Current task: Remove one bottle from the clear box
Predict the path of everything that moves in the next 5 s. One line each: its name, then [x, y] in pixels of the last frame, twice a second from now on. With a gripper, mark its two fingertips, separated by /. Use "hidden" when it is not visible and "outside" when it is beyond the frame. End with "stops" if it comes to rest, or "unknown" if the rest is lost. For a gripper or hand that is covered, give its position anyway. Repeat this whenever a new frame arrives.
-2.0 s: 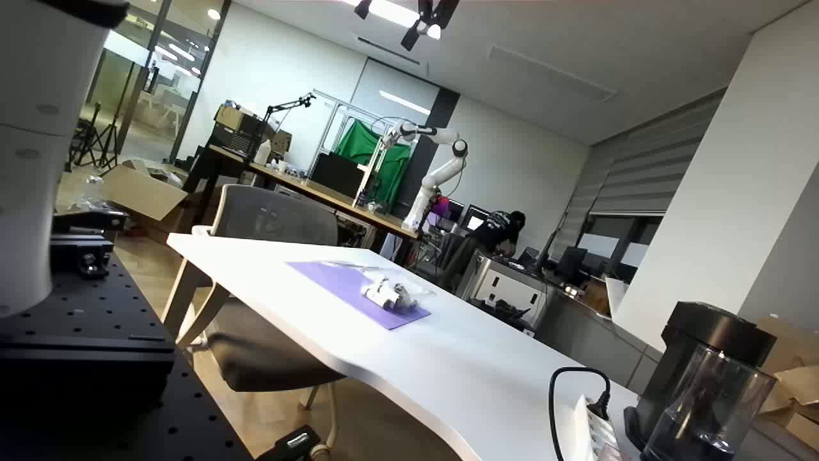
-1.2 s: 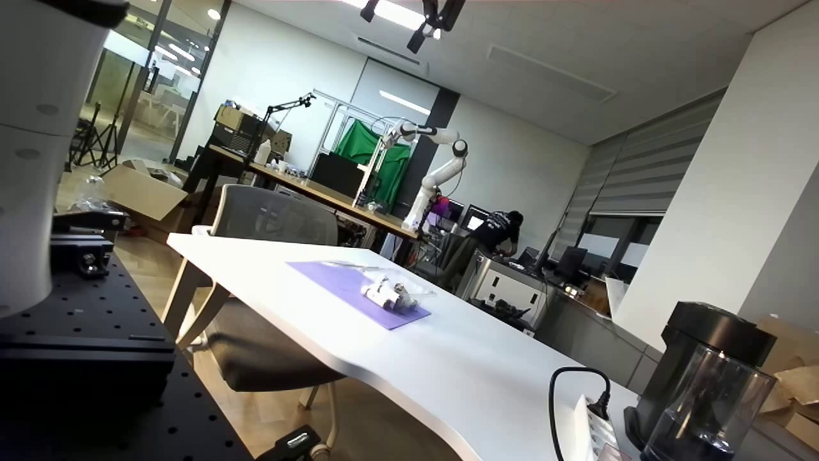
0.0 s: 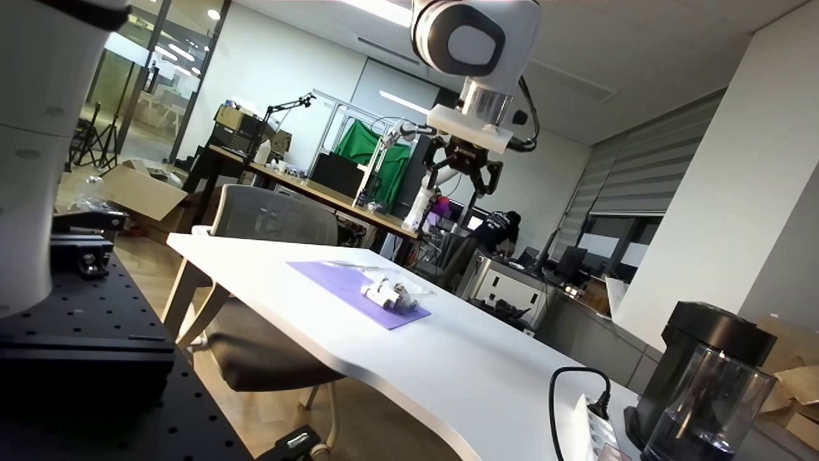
gripper: [470, 206]/[433, 189] [473, 209]/[436, 192] [473, 209]/[436, 192] [473, 209]/[436, 192] [471, 208]/[435, 192] [459, 218]/[425, 201] [443, 243]/[411, 226] [443, 269]/[412, 249] [437, 277]/[412, 254] [426, 273]/[405, 247] [427, 274]/[406, 249]

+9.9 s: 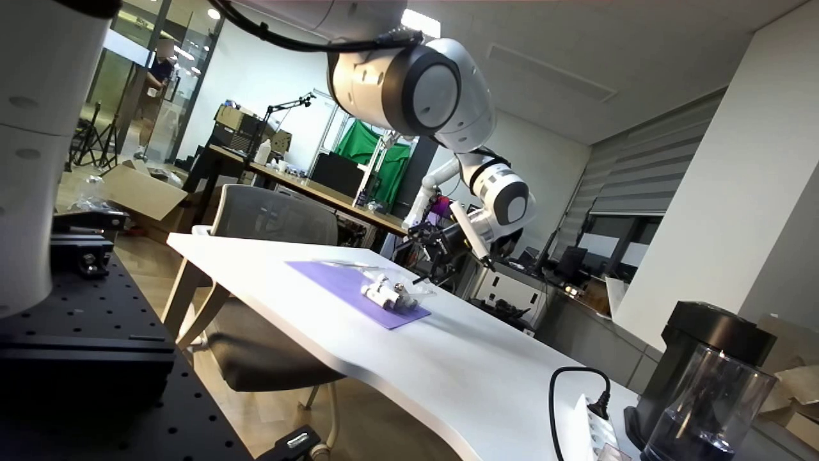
gripper: [413, 283]/[397, 252] [412, 290]/[395, 259] [412, 292]/[394, 262] [409, 294]/[391, 264] [411, 295]/[393, 268] [409, 295]/[392, 270] [405, 295]/[389, 273] [397, 295]/[385, 279] [399, 296]/[383, 276] [402, 297]/[387, 280] [408, 299]/[392, 284]

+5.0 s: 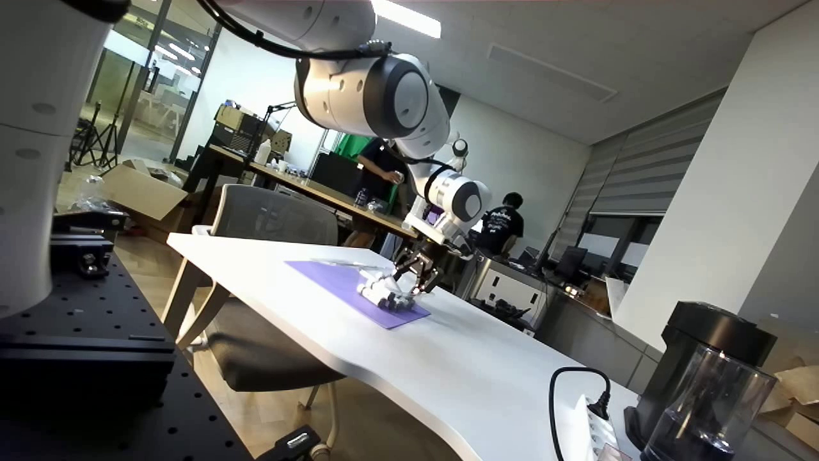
small white bottle with grey cap: [397, 292] [395, 292] [394, 292] [394, 293] [394, 293] [395, 293] [399, 293] [403, 278] [436, 265] [467, 296] [461, 321]
gripper: [408, 299]/[392, 284] [401, 298]/[394, 292] [393, 294]/[379, 282] [387, 289]/[380, 282] [393, 289]/[388, 284] [409, 299]/[390, 286] [409, 298]/[400, 292] [406, 283]/[400, 277] [442, 268]/[436, 262] [474, 300]/[467, 294] [468, 328]/[460, 321]

